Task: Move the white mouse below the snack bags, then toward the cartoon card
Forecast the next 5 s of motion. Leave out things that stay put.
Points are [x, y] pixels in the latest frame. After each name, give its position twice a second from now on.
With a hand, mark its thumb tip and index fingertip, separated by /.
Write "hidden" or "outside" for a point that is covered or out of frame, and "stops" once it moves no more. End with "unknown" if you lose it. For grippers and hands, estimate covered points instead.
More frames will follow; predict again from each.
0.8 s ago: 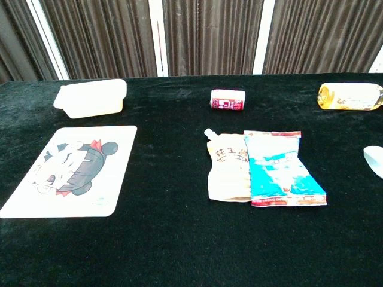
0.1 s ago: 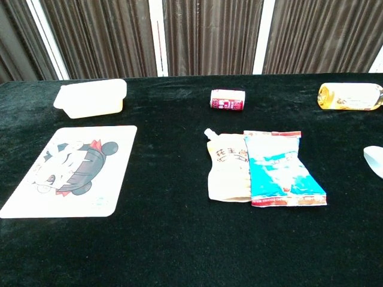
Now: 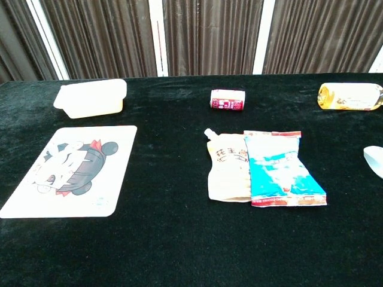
white computer mouse: [382, 163] [382, 163] [382, 163] [377, 160] [372, 159] [369, 157] [365, 144] [339, 137] [269, 193] [212, 222] [200, 228]
right robot hand: outside outside [382, 176]/[367, 142] [382, 171]/[347, 134] [382, 168]/[333, 131] [382, 169]/[343, 144] [382, 158]/[349, 141] [359, 155]/[321, 136] [290, 210]/[246, 199] [238, 237]/[186, 230] [237, 240]/[142, 225]

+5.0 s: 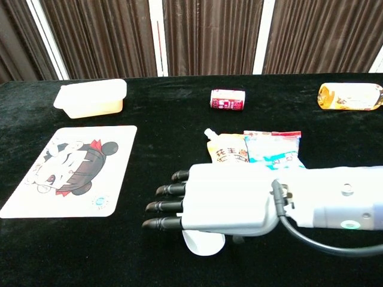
white computer mouse: [200, 228] [200, 228] [200, 228] [200, 228] [200, 228] [197, 229] [181, 218] [132, 186] [84, 172] [63, 166] [65, 168]
left robot hand: outside outside [0, 138]/[34, 90] [85, 187]/[131, 153] [155, 225]/[211, 205] [172, 233]/[227, 225] [161, 225]/[208, 228] [111, 191]/[151, 203] [63, 175]/[103, 185] [41, 170]/[81, 181] [35, 160]/[103, 172]
right robot hand: [237, 240]/[142, 225] [327, 178]/[248, 130] outside outside outside outside outside outside outside outside outside

